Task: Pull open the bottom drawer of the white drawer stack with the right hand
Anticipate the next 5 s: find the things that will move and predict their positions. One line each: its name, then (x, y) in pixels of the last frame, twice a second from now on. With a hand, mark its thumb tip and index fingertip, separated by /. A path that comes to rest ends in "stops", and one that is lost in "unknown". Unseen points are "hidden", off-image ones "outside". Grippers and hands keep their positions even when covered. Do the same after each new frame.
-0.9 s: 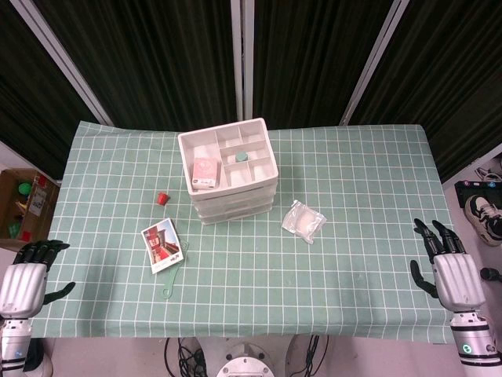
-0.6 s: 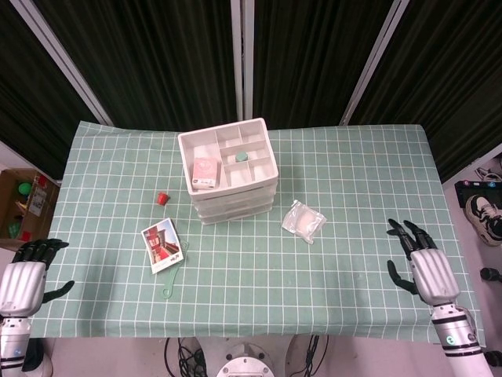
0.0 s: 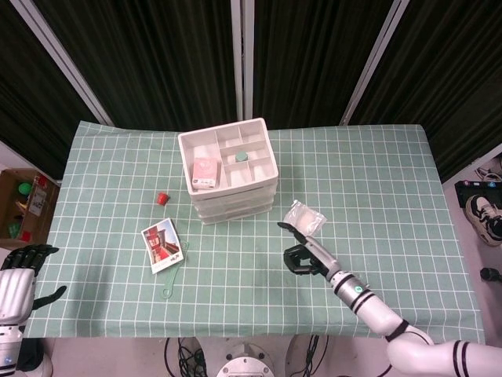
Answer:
clear plastic drawer: (234, 200) (234, 200) (234, 200) (233, 200) (234, 204) (234, 204) (234, 204) (235, 207) (238, 223) (239, 228) (239, 229)
right robot hand: (286, 254)/(278, 224) (245, 244)/(238, 218) (234, 240)/(228, 217) (232, 242)/(225, 220) (239, 250)/(229, 227) (254, 248)/(241, 219) (262, 238)/(251, 210) (266, 238)/(253, 218) (274, 254)/(258, 235) (277, 256)/(260, 233) (266, 254)/(243, 220)

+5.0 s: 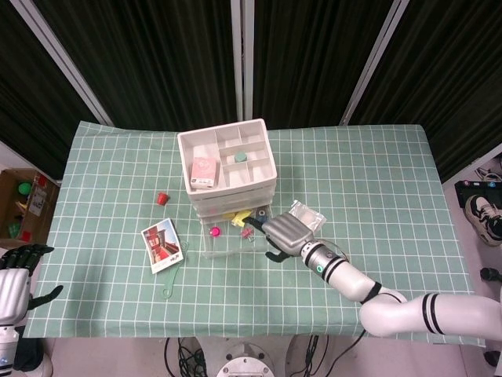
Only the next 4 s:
pink binder clip: (247, 234) (247, 234) (247, 234) (247, 234) (246, 233) (242, 230) (239, 269) (238, 284) (238, 284)
right robot hand: (266, 254)/(243, 220) (246, 236)/(229, 216) (246, 238)/(236, 227) (246, 237)/(241, 230) (246, 236)/(240, 229) (242, 233)/(235, 225) (240, 272)/(231, 265) (242, 275)/(211, 258) (346, 250)/(328, 206)

